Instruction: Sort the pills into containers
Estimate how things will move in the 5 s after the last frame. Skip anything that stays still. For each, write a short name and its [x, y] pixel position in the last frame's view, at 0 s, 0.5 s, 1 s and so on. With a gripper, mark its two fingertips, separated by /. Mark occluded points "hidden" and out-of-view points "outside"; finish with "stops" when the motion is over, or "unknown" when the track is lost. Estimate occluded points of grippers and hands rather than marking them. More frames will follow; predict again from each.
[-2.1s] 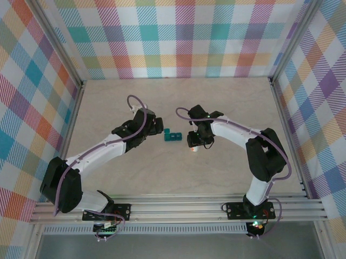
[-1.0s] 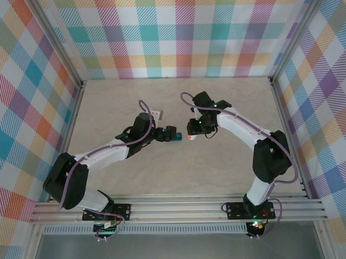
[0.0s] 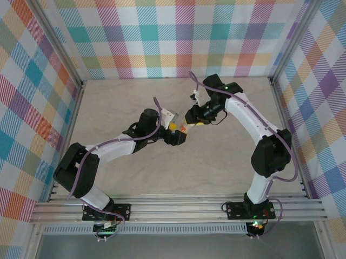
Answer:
white pill bottle with orange label: [186, 127] [183, 127] [182, 127] [183, 126] [182, 122] [182, 119] stops
white bottle cap: [192, 124] [190, 124] [189, 124] [189, 122] [187, 118] [185, 113] stops
robot's left gripper: [177, 127]/[187, 135] [181, 127]/[189, 134] [185, 130]/[190, 135] [185, 131]/[190, 135] [184, 129]/[189, 133] [181, 124]/[186, 129] [182, 124]/[187, 128] stops
robot's right gripper: [187, 123]/[193, 124] [184, 125]/[190, 125] [184, 125]/[190, 126] [184, 124]/[191, 126] [192, 123]/[202, 126] [196, 111]/[205, 119] [186, 108]/[195, 116] [183, 109]/[190, 115] [184, 110]/[189, 114] [185, 113]/[189, 114] [190, 110]/[197, 113]

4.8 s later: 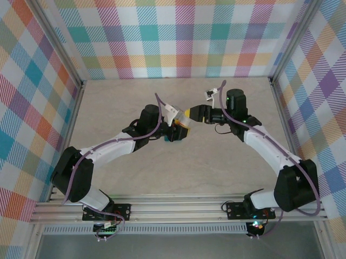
robot's right gripper: [186, 113]/[192, 114] [194, 107]/[202, 114] [185, 110]/[193, 116] [184, 110]/[189, 114] [185, 113]/[189, 114] [189, 109]/[195, 112] [190, 107]/[198, 114] [185, 108]/[192, 114] [185, 111]/[190, 114] [188, 113]/[191, 114] [187, 114]/[192, 115]

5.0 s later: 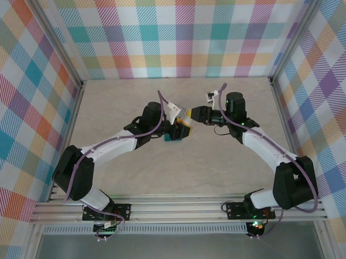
robot's right gripper: [187, 114]/[191, 115] [193, 116]/[198, 118] [197, 111]/[204, 116] [192, 108]/[199, 114] [188, 108]/[194, 114] [188, 111]/[192, 113] [191, 113]/[194, 114] [201, 110]/[207, 115] [198, 105]/[206, 113] [189, 107]/[197, 114] [189, 109]/[194, 112]

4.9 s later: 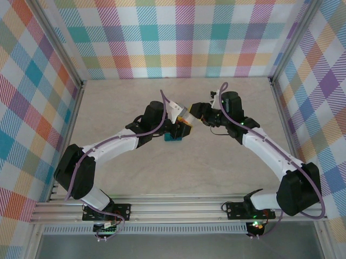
white pill bottle with orange label: [188, 117] [189, 116] [190, 116] [189, 115] [189, 115] [189, 116] [190, 116] [191, 116] [193, 115] stops
robot's left gripper: [188, 123]/[192, 128] [189, 121]/[194, 126] [189, 121]/[194, 126] [187, 122]/[192, 127] [187, 122]/[192, 127] [188, 122]/[193, 127] [189, 123]/[194, 127] [191, 120]/[195, 125] [192, 120]/[197, 125] stops
robot's right gripper: [188, 110]/[193, 114] [191, 109]/[193, 111] [197, 107]/[202, 111] [199, 102]/[206, 112] [191, 105]/[198, 114] [190, 107]/[194, 112] [191, 108]/[194, 110] [193, 103]/[201, 108] [204, 102]/[215, 111] [203, 100]/[212, 108] [196, 106]/[204, 113]

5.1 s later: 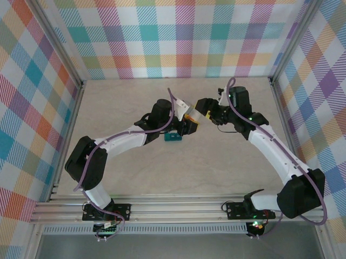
white pill bottle with orange label: [195, 115] [194, 115] [194, 115] [195, 113] [195, 114] [195, 114] [195, 114] [195, 114] [193, 116] [187, 118] [180, 119]
white bottle cap: [198, 110] [198, 110] [198, 109] [198, 107] [200, 109] [200, 109] [200, 109] [203, 105] [207, 100] hidden hidden
robot's left gripper: [195, 120]/[199, 125] [194, 121]/[199, 125] [195, 120]/[199, 125] [195, 120]/[199, 124] [194, 122]/[198, 126] [194, 122]/[198, 126] [194, 122]/[198, 126] [194, 121]/[198, 126] [194, 121]/[198, 126] [187, 125]/[191, 129] [177, 125]/[183, 129]
robot's right gripper: [195, 106]/[203, 113] [195, 108]/[200, 112] [196, 108]/[200, 109] [202, 105]/[209, 110] [200, 101]/[209, 109] [197, 102]/[205, 110] [195, 105]/[200, 110] [196, 105]/[200, 108] [204, 99]/[207, 102] [209, 126]/[215, 128] [209, 135]/[217, 137]

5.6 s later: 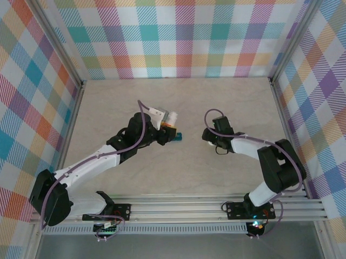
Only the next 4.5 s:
white pill bottle with orange label: [171, 120] [167, 121] [165, 131] [164, 137] [161, 138] [160, 138] [159, 139] [158, 138] stops
teal pill organizer: [173, 136] [173, 136] [173, 136] [173, 136] [173, 136] [174, 139] [177, 145] stops
robot's left gripper: [169, 126]/[176, 129] [165, 127]/[172, 129] [163, 137]/[170, 140] [162, 144]/[168, 147] [159, 144]/[166, 145] [157, 144]/[164, 145] [157, 144]/[164, 146] [157, 145]/[164, 146] [156, 142]/[162, 143] [155, 142]/[161, 144]
robot's right gripper: [206, 134]/[218, 139] [194, 121]/[207, 123] [183, 125]/[194, 126] [179, 123]/[189, 123] [178, 130]/[188, 128] [180, 134]/[189, 132] [181, 138]/[191, 137] [184, 138]/[192, 137] [179, 153]/[183, 154] [175, 152]/[177, 153]

